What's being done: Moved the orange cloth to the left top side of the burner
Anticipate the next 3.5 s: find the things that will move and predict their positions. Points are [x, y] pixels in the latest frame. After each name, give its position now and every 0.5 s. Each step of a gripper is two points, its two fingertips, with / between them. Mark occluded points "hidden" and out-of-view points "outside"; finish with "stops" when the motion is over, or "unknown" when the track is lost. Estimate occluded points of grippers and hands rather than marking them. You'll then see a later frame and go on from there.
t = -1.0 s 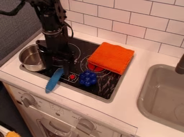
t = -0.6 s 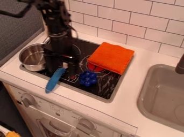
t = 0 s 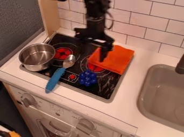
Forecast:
orange cloth: [111, 58] [111, 58] [111, 58] [110, 56] [86, 48] [75, 45] stops
black robot gripper: [82, 55]/[101, 61] [99, 51]/[118, 57] [101, 54]/[118, 60] [100, 52]/[116, 58] [78, 45]/[92, 50] [67, 42]/[80, 47] [68, 41]/[82, 45] [66, 39]/[80, 44]

